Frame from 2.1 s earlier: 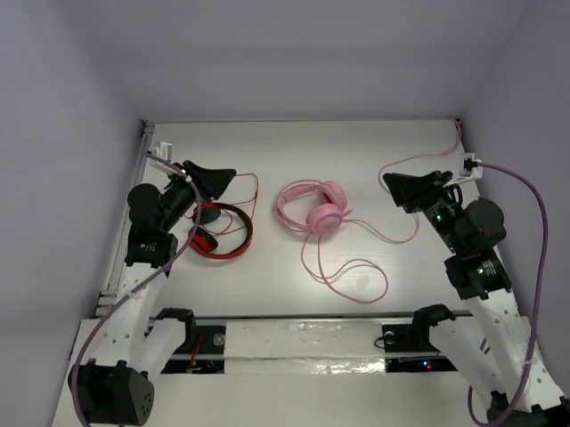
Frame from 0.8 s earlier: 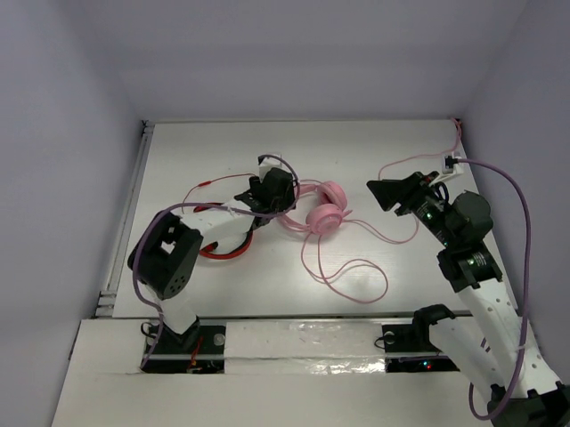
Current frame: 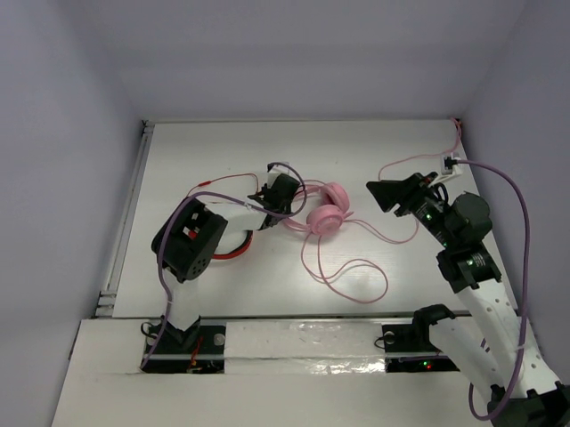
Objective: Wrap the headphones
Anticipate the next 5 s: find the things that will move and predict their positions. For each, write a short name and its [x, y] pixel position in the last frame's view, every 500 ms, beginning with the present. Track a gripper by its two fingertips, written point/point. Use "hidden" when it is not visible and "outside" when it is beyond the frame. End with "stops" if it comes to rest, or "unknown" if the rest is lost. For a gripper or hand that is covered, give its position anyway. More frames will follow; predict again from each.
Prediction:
pink headphones with cable: [314, 208] [310, 206] [271, 112] [255, 99] [254, 98] [253, 98] [243, 91] [209, 70] [230, 113] [250, 142] [269, 166]
robot's left gripper: [279, 209]/[284, 209] [277, 186]/[280, 186] [222, 93]/[226, 93] [216, 79]/[220, 79] [220, 81]/[223, 81] [220, 78]/[223, 77] [211, 71]/[214, 70] [175, 64]/[177, 63] [199, 112]/[201, 110] [220, 152]/[222, 150] [242, 156]/[244, 154]
robot's right gripper: [368, 182]/[379, 181] [371, 181]/[371, 181] [352, 187]/[362, 179] [326, 193]/[340, 187] [310, 211]/[323, 205] [305, 227]/[312, 220] [298, 241]/[302, 237] [298, 248]/[305, 242] [307, 225]/[307, 225] [285, 212]/[285, 212] [260, 234]/[260, 234]

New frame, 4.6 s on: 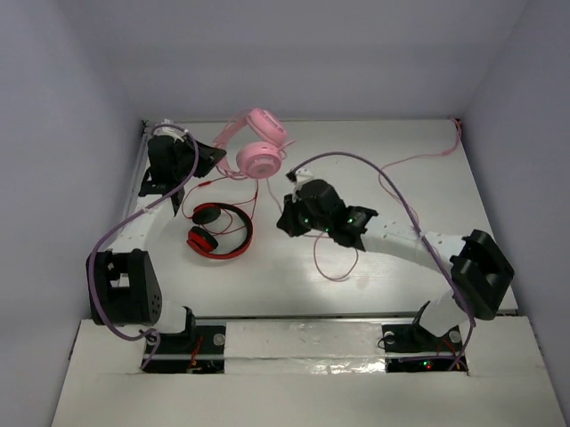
pink headphones with cable: [252, 143] [272, 170] [283, 196] [285, 212] [285, 213] [284, 200] [275, 166] [261, 133] [249, 110] [243, 104] [247, 117]
robot's left gripper: [222, 153]/[223, 151] [246, 160]/[249, 158] [245, 188]/[248, 187] [256, 192]/[258, 192] [263, 191]/[266, 191] [264, 173]/[266, 174] [250, 138]/[252, 137] [241, 116]/[242, 115] [227, 99]/[228, 98] [221, 103]/[221, 101] [212, 108]/[213, 106]
robot's right gripper: [277, 224]/[277, 224] [258, 230]/[258, 230] [275, 212]/[275, 212] [309, 192]/[309, 192] [326, 183]/[330, 182] [317, 193]/[324, 191] [295, 213]/[303, 208] [283, 229]/[293, 225] [277, 233]/[287, 229] [276, 244]/[288, 240] [273, 246]/[273, 246]

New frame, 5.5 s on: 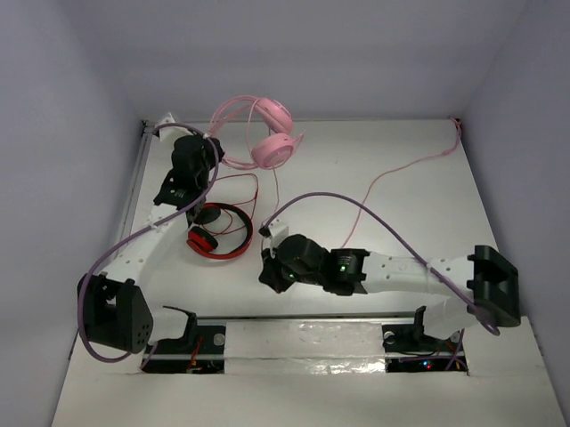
pink headphones with cable: [254, 133] [290, 190] [300, 207] [307, 218] [309, 227] [308, 241] [309, 240] [298, 217] [280, 174] [253, 143] [235, 125]
robot's left gripper: [215, 143]/[217, 140] [254, 189]/[257, 188] [263, 195]/[266, 195] [279, 202]/[282, 202] [272, 212]/[275, 212] [276, 219]/[279, 219] [283, 222]/[286, 222] [274, 186]/[277, 186] [260, 141]/[262, 141] [235, 110]/[236, 110] [210, 88]/[211, 88]
robot's right gripper: [260, 276]/[260, 276] [272, 245]/[272, 245] [279, 232]/[279, 232] [263, 241]/[263, 241] [297, 218]/[297, 218] [319, 222]/[319, 222] [345, 206]/[345, 206] [340, 199]/[341, 199] [306, 212]/[312, 208] [299, 223]/[310, 217] [306, 219]/[306, 219]

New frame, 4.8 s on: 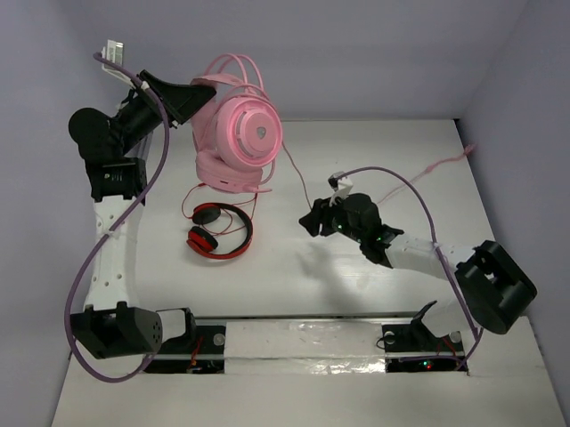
pink headphones with cable: [237, 127] [233, 122] [226, 104] [253, 136] [285, 169] [300, 206] [304, 237] [300, 247] [293, 236] [280, 215] [259, 187]
robot's left gripper: [212, 87]/[213, 87] [210, 101]/[211, 100] [204, 107]/[204, 105] [215, 132]/[216, 130] [250, 157]/[252, 155] [264, 195]/[267, 195] [279, 213]/[282, 214] [273, 214]/[276, 215] [275, 196]/[277, 198] [268, 170]/[269, 171] [253, 141]/[253, 141]
robot's right gripper: [300, 220]/[311, 215] [296, 228]/[296, 228] [277, 262]/[277, 262] [259, 279]/[259, 279] [262, 266]/[262, 266] [286, 235]/[286, 235] [310, 230]/[310, 230] [331, 222]/[331, 222] [344, 210]/[344, 209] [314, 213]/[319, 211] [308, 218]/[321, 212]

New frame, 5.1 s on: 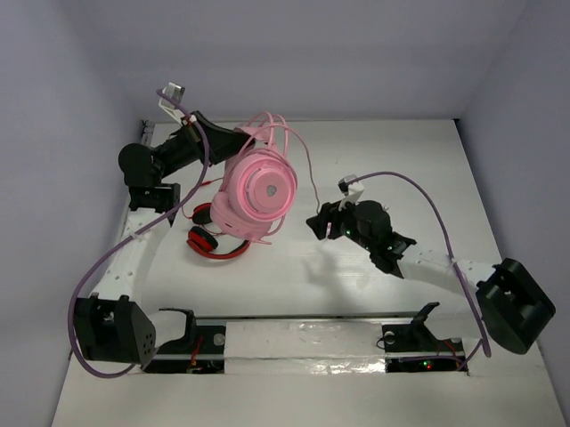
pink headphones with cable: [255, 181] [250, 154] [247, 118] [252, 129] [282, 173] [300, 235] [298, 254] [299, 249] [296, 225] [296, 201] [290, 186]
robot's left gripper: [253, 136]/[253, 137] [245, 125]/[245, 126] [221, 111]/[222, 110] [207, 128]/[209, 126] [238, 169]/[242, 168] [259, 214]/[263, 214] [264, 230]/[267, 231] [266, 215]/[269, 216] [269, 194]/[272, 195] [269, 166]/[272, 166] [262, 155]/[264, 155]
robot's right gripper: [306, 220]/[320, 214] [307, 226]/[307, 226] [289, 243]/[289, 243] [260, 281]/[260, 281] [279, 272]/[279, 272] [312, 248]/[312, 248] [332, 234]/[332, 234] [339, 214]/[340, 213] [317, 208]/[330, 205] [310, 210]/[322, 205] [308, 216]/[317, 212]

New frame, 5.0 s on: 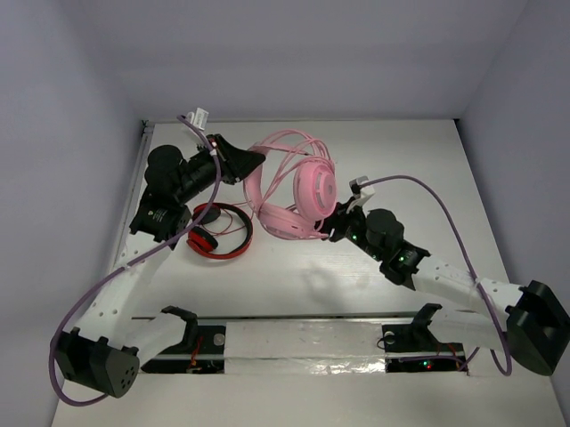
pink headphones with cable: [290, 186] [287, 174] [295, 168] [312, 171] [312, 177] [324, 184] [339, 184] [337, 185] stops
robot's left gripper: [262, 155]/[264, 155] [262, 156]/[264, 155] [256, 159]/[258, 157] [279, 171]/[281, 169] [278, 180]/[280, 178] [285, 196]/[287, 194] [314, 171]/[316, 170] [298, 184]/[302, 183] [278, 196]/[307, 193] [250, 194]/[281, 191] [230, 178]/[261, 177]
robot's right gripper: [308, 216]/[317, 212] [302, 221]/[305, 219] [302, 232]/[305, 231] [305, 236]/[308, 236] [301, 232]/[305, 232] [325, 222]/[335, 225] [360, 213]/[373, 217] [359, 215]/[375, 218] [362, 210]/[362, 210] [383, 194]/[405, 200] [434, 191]/[449, 200]

